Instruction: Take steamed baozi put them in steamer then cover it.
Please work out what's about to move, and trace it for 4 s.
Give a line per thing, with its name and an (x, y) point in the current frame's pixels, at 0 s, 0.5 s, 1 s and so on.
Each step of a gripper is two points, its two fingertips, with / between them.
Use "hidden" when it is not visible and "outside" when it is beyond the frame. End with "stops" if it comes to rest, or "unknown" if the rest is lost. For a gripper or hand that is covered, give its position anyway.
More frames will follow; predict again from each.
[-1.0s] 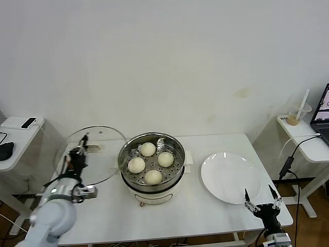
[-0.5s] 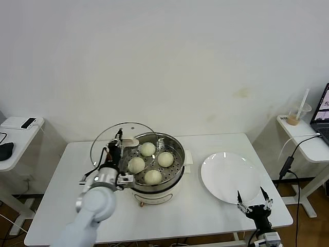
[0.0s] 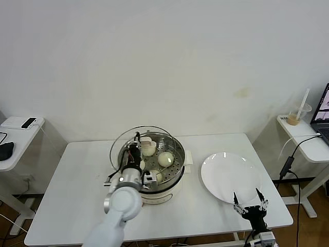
glass lid with cream handle: (143, 153) (147, 156) (151, 158) stops
robot's left gripper: (135, 132)/(136, 134) (146, 136)/(146, 138) (148, 138)/(149, 140) (149, 138)/(149, 139) (150, 140)/(151, 142) (150, 137)/(151, 143) (143, 138)/(148, 153) (120, 147)/(138, 160) (75, 178)/(101, 179)
robot's right gripper: (259, 190)/(238, 193) (257, 191)/(235, 194) (256, 192)/(235, 195) (255, 192)/(234, 195) (254, 192)/(233, 196) (253, 193)/(232, 196) (252, 194)/(232, 198) (251, 195)/(231, 199) (244, 194)/(224, 199)

